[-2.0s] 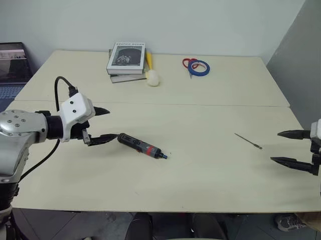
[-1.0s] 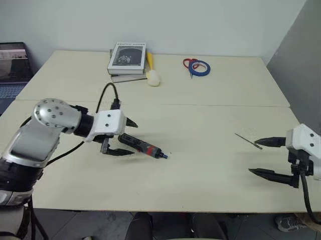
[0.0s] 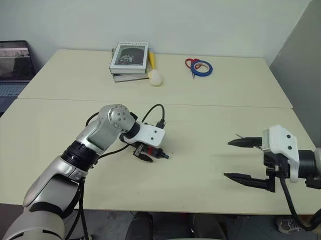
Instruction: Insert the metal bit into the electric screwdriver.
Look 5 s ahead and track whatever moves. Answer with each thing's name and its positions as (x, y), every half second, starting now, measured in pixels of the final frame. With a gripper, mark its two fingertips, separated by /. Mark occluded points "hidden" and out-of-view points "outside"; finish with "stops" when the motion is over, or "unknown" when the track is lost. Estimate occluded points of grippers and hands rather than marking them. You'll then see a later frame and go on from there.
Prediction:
black electric screwdriver: (142, 146) (142, 146) (142, 146) (142, 146) (142, 146) (143, 146) (159, 124) (170, 113) (165, 114) (156, 116) (172, 111)
left gripper: (156, 143)/(153, 161) (157, 143)/(154, 161) (157, 143)/(154, 161) (158, 144)/(155, 161) (159, 146)/(155, 162) (160, 151)/(157, 159) (175, 118)/(177, 129) (181, 97)/(188, 107) (171, 97)/(180, 104) (160, 97)/(169, 104) (175, 93)/(185, 99)
right gripper: (227, 143)/(224, 173) (230, 143)/(228, 176) (231, 140)/(229, 174) (232, 138)/(228, 172) (232, 138)/(228, 172) (232, 137)/(228, 171) (233, 135)/(229, 168) (232, 128)/(229, 162) (227, 114)/(222, 146) (223, 107)/(216, 139) (223, 105)/(216, 136)

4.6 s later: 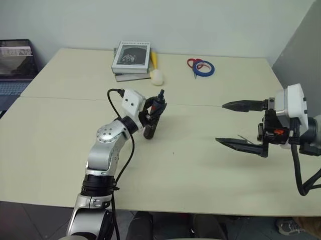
black electric screwdriver: (154, 116) (177, 110) (172, 114) (168, 119) (167, 121) (170, 122) (172, 122) (173, 122) (173, 122) stops
thin metal bit: (250, 142) (250, 142) (250, 142) (250, 142) (250, 142) (250, 142) (250, 142) (250, 142) (251, 142) (250, 142) (234, 126)
left gripper: (157, 97)/(167, 104) (180, 91)/(190, 97) (173, 97)/(184, 103) (167, 102)/(178, 108) (165, 105)/(176, 111) (170, 106)/(181, 112) (173, 106)/(184, 113) (174, 106)/(185, 113) stops
right gripper: (222, 106)/(215, 139) (224, 105)/(217, 136) (223, 106)/(216, 137) (222, 108)/(215, 138) (228, 114)/(221, 141) (244, 129)/(236, 147) (253, 135)/(246, 150) (257, 137)/(250, 151) (259, 138)/(253, 148) (255, 142)/(252, 145) (238, 128)/(236, 130)

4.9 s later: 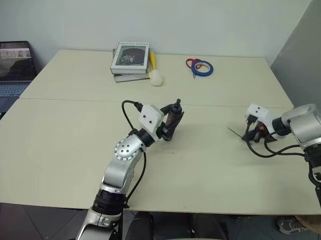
black electric screwdriver: (173, 121) (178, 116) (186, 119) (187, 124) (188, 129) (190, 131) (189, 131) (188, 132) stops
thin metal bit: (240, 136) (219, 91) (220, 68) (216, 67) (210, 71) (205, 75) (204, 80) (202, 86) (203, 94) (201, 91) (197, 92)
left gripper: (174, 105)/(184, 112) (179, 100)/(189, 107) (188, 102)/(198, 110) (189, 107)/(200, 115) (193, 112)/(202, 121) (194, 114)/(202, 124) (193, 115)/(202, 125) (191, 116)/(200, 127) stops
right gripper: (245, 136)/(242, 139) (218, 96)/(218, 99) (216, 76)/(216, 79) (212, 76)/(212, 78) (206, 80)/(206, 83) (202, 84)/(202, 86) (201, 89)/(201, 91) (199, 94)/(198, 96) (200, 101)/(200, 104) (198, 97)/(198, 100) (194, 98)/(194, 100)

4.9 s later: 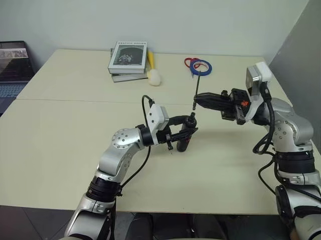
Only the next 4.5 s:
black electric screwdriver: (187, 133) (187, 133) (186, 133) (186, 133) (185, 133) (185, 133) (184, 131) (182, 128) (174, 124) (170, 127)
thin metal bit: (197, 91) (197, 94) (195, 95) (195, 96) (196, 98) (197, 102) (197, 100) (198, 95) (200, 109) (205, 131)
left gripper: (190, 117)/(198, 128) (190, 117)/(198, 128) (189, 116)/(198, 128) (189, 117)/(197, 128) (188, 117)/(196, 128) (188, 118)/(197, 130) (188, 116)/(196, 128) (187, 113)/(195, 125) (184, 115)/(187, 125) (185, 125)/(184, 134)
right gripper: (194, 97)/(194, 100) (194, 100)/(194, 102) (193, 101)/(193, 103) (193, 102)/(193, 105) (193, 104)/(193, 106) (193, 107)/(193, 109) (199, 105)/(199, 116) (206, 101)/(206, 123) (221, 111)/(217, 135) (232, 122)/(227, 149)

